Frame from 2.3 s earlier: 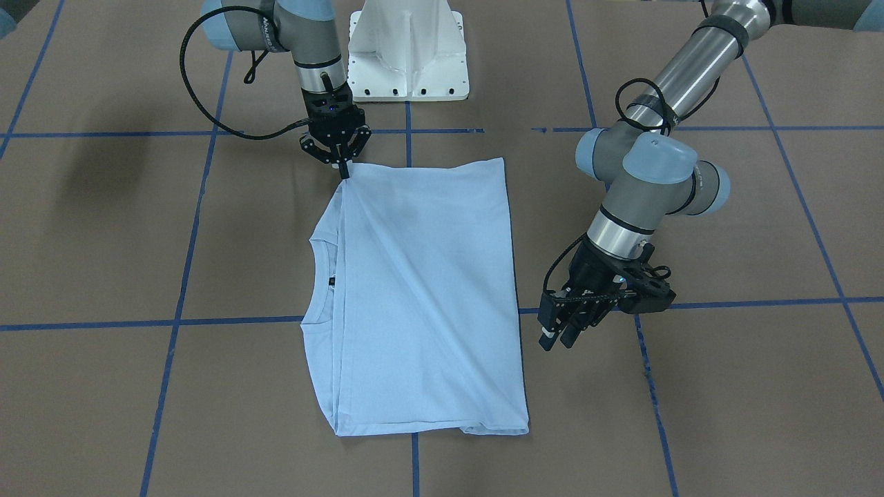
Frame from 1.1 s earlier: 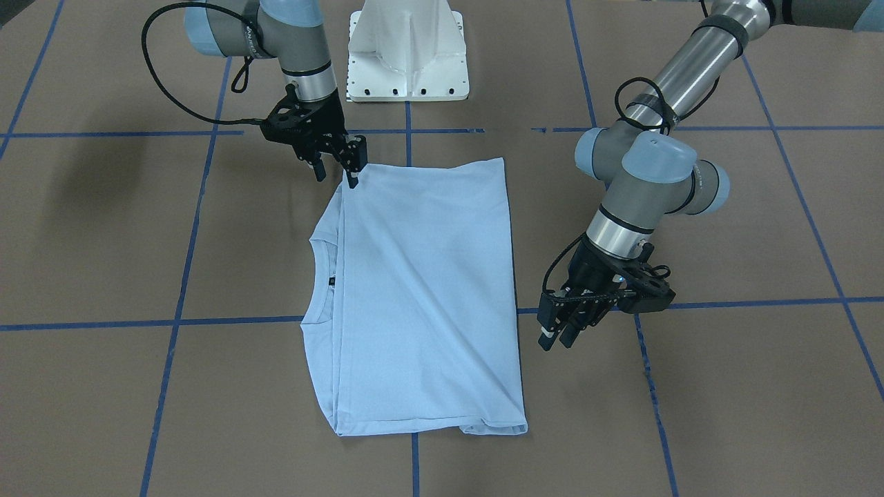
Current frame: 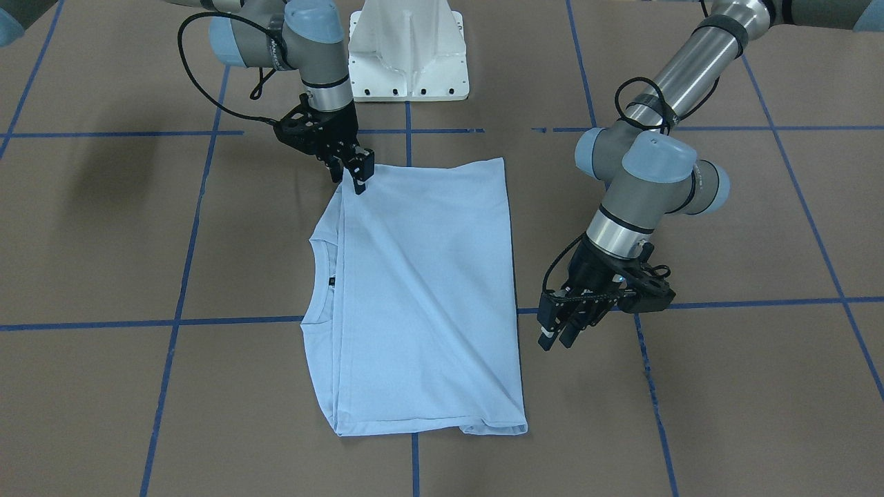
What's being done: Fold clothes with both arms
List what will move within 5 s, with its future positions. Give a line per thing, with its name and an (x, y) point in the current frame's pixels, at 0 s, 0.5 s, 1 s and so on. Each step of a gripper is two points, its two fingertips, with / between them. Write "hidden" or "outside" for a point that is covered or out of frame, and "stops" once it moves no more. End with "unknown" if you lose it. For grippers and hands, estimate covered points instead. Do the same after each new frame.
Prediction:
light blue T-shirt: (418, 304) (418, 304) (418, 304) (416, 300) (414, 298) (414, 297) (414, 297) (414, 295) (414, 292) (415, 285) (416, 271)
robot's left gripper: (564, 345)/(544, 347) (566, 344)/(546, 347) (565, 344)/(546, 346) (554, 310)/(536, 312) (528, 212)/(513, 212) (506, 171)/(492, 172) (498, 164)/(485, 167) (495, 162)/(483, 165) (488, 161)/(487, 162) (474, 113)/(474, 113) (464, 61)/(464, 61)
robot's right gripper: (360, 194)/(338, 183) (348, 191)/(346, 190) (349, 188)/(347, 187) (344, 182)/(343, 181) (341, 179)/(339, 178) (342, 178)/(341, 177) (342, 178)/(340, 177) (341, 178)/(340, 177) (342, 178)/(340, 177) (341, 152)/(339, 152) (335, 118)/(333, 117)

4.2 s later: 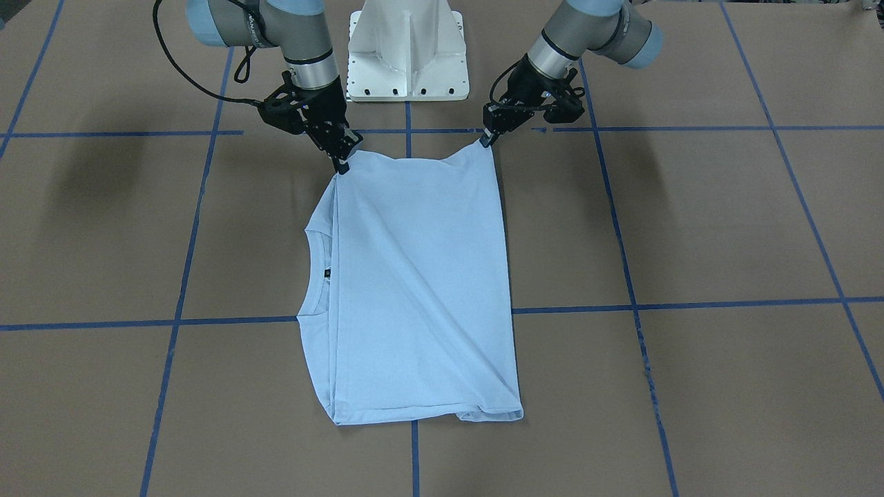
light blue T-shirt: (414, 291) (416, 278) (417, 265) (418, 251) (421, 259) (429, 269) (438, 279) stops
robot's left gripper: (482, 147)/(482, 147) (464, 75)/(464, 75) (476, 80)/(475, 80) (491, 145)/(490, 145) (503, 203)/(503, 203) (555, 316)/(554, 316) (587, 333)/(553, 335) (628, 313)/(586, 306) (793, 313)/(739, 299) outside outside
robot's right gripper: (344, 173)/(342, 172) (334, 125)/(333, 125) (343, 144)/(342, 143) (345, 213)/(344, 212) (355, 260)/(354, 259) (365, 341)/(351, 331) (362, 356)/(322, 337) (285, 339)/(241, 331) (79, 350)/(20, 355) outside outside

